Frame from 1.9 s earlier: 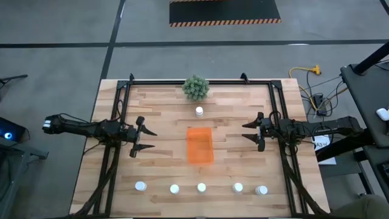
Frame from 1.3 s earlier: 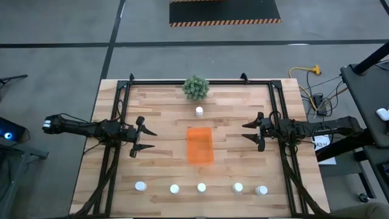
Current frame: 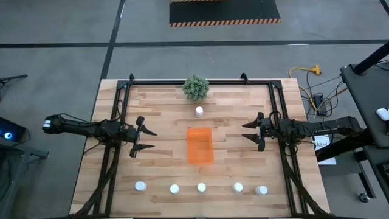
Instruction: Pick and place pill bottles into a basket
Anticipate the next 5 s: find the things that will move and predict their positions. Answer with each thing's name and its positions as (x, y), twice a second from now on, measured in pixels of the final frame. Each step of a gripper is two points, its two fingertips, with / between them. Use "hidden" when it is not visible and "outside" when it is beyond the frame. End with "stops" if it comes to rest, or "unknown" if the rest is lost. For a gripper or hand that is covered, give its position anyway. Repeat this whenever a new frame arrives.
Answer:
robot's right gripper: (241, 134)/(242, 126) (241, 134)/(242, 126) (241, 134)/(242, 126) (241, 134)/(242, 126) (241, 134)/(242, 126) (241, 134)/(242, 126) (241, 134)/(242, 126) (241, 135)/(242, 126) (242, 133)/(242, 124) (253, 126)/(251, 117) (301, 120)/(296, 108)

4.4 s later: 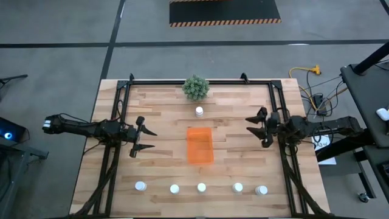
robot's right gripper: (247, 127)/(246, 119) (292, 121)/(287, 109) (301, 120)/(295, 104) (316, 104)/(310, 86) (322, 104)/(312, 87) (315, 102)/(306, 86) (287, 117)/(280, 104) (276, 132)/(268, 121) (273, 153)/(267, 142) (276, 171)/(273, 160) (280, 171)/(278, 160)

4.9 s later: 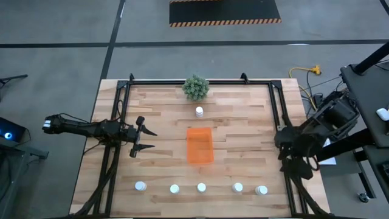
robot's right gripper: (280, 171)/(278, 160) (273, 175)/(272, 164) (281, 183)/(278, 173) (276, 185)/(275, 175) (271, 190)/(270, 179) (269, 195)/(268, 185) (272, 193)/(272, 183) (272, 188)/(272, 178) (269, 192)/(269, 183) (268, 192)/(267, 182) (266, 194)/(265, 184)

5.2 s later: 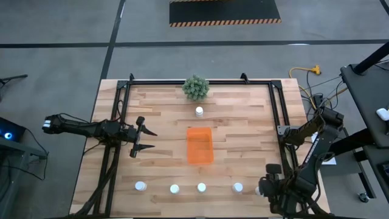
robot's right gripper: (265, 194)/(264, 185) (264, 196)/(263, 187) (263, 196)/(262, 187) (262, 195)/(261, 186) (262, 196)/(261, 187) (264, 197)/(262, 188) (263, 199)/(262, 186) (262, 198)/(260, 186) (261, 195)/(259, 189) (252, 171)/(252, 164) (234, 159)/(234, 153)

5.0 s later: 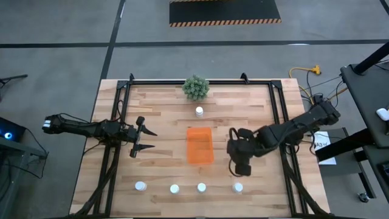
white pill bottle: hidden (220, 150) (204, 154) (204, 153) (205, 155) (206, 157) (207, 158) stops
robot's right gripper: (234, 159)/(234, 153) (220, 153)/(220, 147) (206, 157)/(205, 150) (206, 155)/(205, 149) (207, 156)/(206, 150) (209, 160)/(208, 154) (209, 160)/(207, 155) (210, 161)/(208, 155) (210, 162)/(208, 154) (211, 162)/(209, 153) (227, 180)/(225, 170)

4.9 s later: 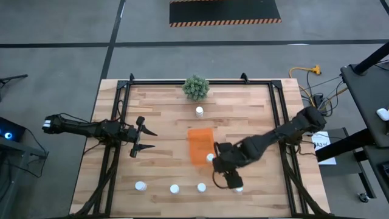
robot's right gripper: (223, 176)/(221, 167) (236, 190)/(234, 180) (240, 194)/(237, 184) (240, 193)/(236, 183) (238, 191)/(235, 181) (237, 192)/(234, 182) (239, 192)/(236, 183) (238, 193)/(235, 183) (238, 193)/(236, 186) (235, 187)/(233, 181) (224, 175)/(222, 168)

